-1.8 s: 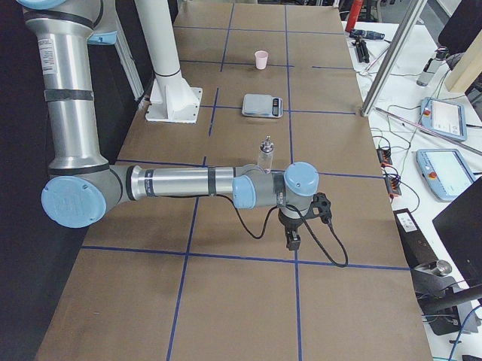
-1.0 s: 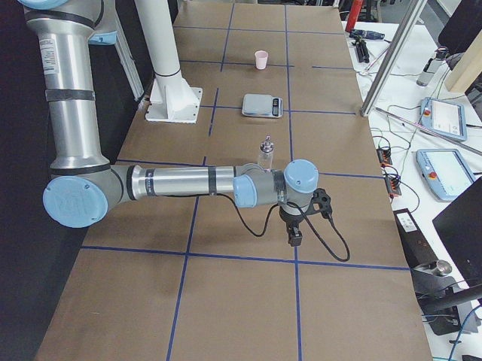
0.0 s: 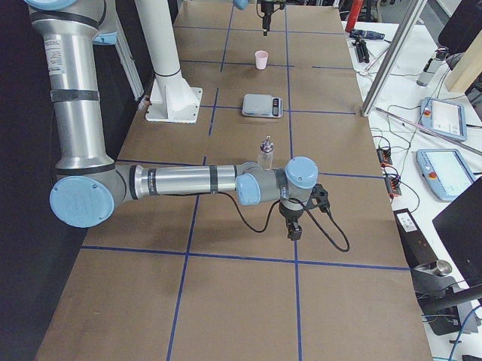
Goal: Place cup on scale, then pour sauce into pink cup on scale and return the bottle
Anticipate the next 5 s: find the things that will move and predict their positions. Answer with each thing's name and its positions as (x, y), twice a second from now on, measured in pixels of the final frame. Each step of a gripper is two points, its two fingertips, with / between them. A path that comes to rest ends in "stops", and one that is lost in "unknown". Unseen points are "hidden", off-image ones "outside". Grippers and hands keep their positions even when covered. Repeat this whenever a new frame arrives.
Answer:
pink cup: (261, 59) (261, 59) (260, 59) (260, 59) (259, 71) (259, 82) (258, 89) (258, 94) stops
robot's left gripper: (267, 37)/(265, 42) (265, 47)/(263, 53) (262, 53)/(260, 58) (260, 57)/(260, 57) (261, 67)/(261, 67) (259, 83)/(259, 83) (259, 90)/(259, 90) (256, 91)/(257, 92) (256, 91)/(257, 92) (256, 91)/(257, 92) (257, 80)/(259, 84)
robot's right gripper: (283, 213)/(290, 236) (282, 212)/(290, 235) (281, 212)/(289, 235) (281, 212)/(289, 234) (283, 210)/(291, 233) (281, 210)/(289, 233) (279, 208)/(286, 231) (279, 207)/(286, 230) (278, 208)/(285, 231) (277, 207)/(284, 230) (275, 201)/(284, 223)

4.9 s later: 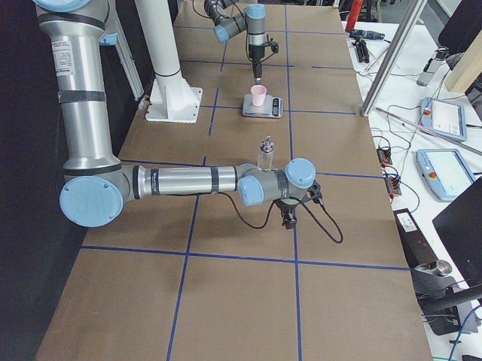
robot's left gripper: (256, 82)/(258, 86) (261, 70)/(263, 73) stops
robot's right gripper: (276, 202)/(284, 223) (261, 193)/(269, 213) (246, 171)/(252, 191) (242, 147)/(246, 166) (246, 153)/(249, 171) (254, 156)/(256, 174) (258, 153)/(259, 170) (261, 150)/(263, 166) (262, 152)/(264, 167) (263, 156)/(265, 171) (265, 155)/(267, 170)

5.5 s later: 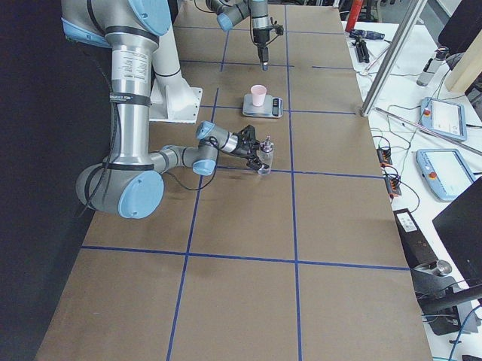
clear glass sauce bottle: (265, 157) (268, 152) (271, 147) (275, 132) (275, 113) (270, 100) (266, 94) (264, 93) (263, 93) (265, 95) (267, 98)
robot's left gripper: (263, 68)/(265, 72) (263, 68)/(265, 72) (263, 68)/(265, 71) (262, 59)/(264, 62) (263, 52)/(264, 54) stops
robot's right gripper: (267, 153)/(269, 167) (270, 152)/(271, 164) (273, 145)/(275, 155) (281, 130)/(284, 137) (281, 114)/(283, 117) (274, 106)/(277, 106) (269, 98)/(272, 99) (268, 98)/(271, 98) (266, 98)/(271, 94) (268, 100)/(273, 94) (270, 102)/(274, 94)

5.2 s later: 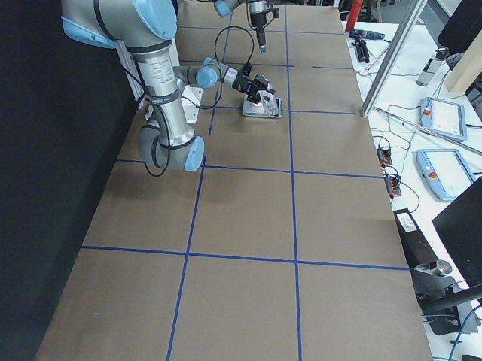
clear glass sauce bottle: (267, 99) (268, 99) (269, 100) (270, 100) (270, 101) (270, 101) (270, 101) (267, 102) (261, 103) (261, 113) (263, 126)
robot's right gripper: (270, 103)/(275, 94) (271, 104)/(276, 94) (272, 106)/(277, 95) (272, 106)/(277, 95) (273, 106)/(277, 94) (273, 107)/(277, 96) (274, 107)/(278, 95) (273, 108)/(277, 98) (266, 106)/(269, 103) (262, 110)/(264, 116) (266, 116)/(266, 126)

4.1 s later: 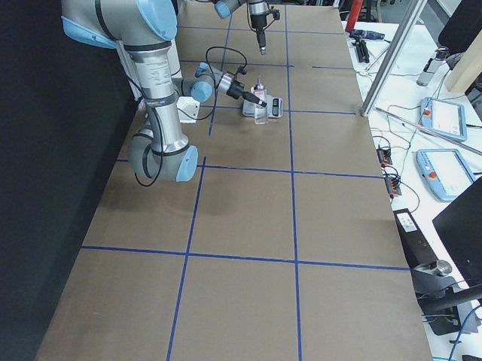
clear glass sauce bottle: (260, 103) (262, 116) (263, 129) (264, 138) (263, 144) (263, 149) stops
robot's right gripper: (265, 106)/(267, 105) (262, 110)/(263, 118) (268, 121)/(267, 132) (271, 139)/(269, 150) (270, 145)/(268, 155) (270, 146)/(268, 156) (269, 147)/(268, 157) (269, 148)/(267, 159) (267, 147)/(265, 160) (262, 144)/(260, 159) (247, 149)/(245, 164)

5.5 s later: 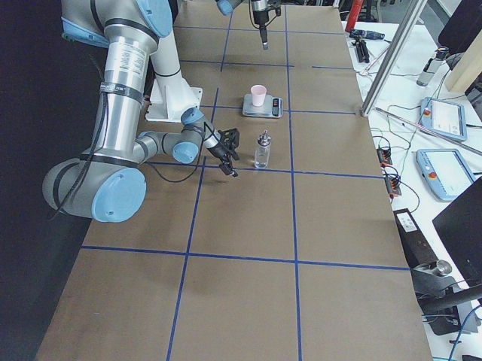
robot's left gripper: (265, 47)/(266, 51) (273, 34)/(272, 40) (283, 19)/(280, 25) (291, 6)/(287, 12) outside outside outside/(280, 1) stops
robot's right gripper: (238, 160)/(237, 175) (245, 175)/(245, 190) (264, 194)/(269, 211) (295, 208)/(303, 230) (304, 206)/(314, 229) (298, 207)/(306, 232) (293, 211)/(300, 237) stops

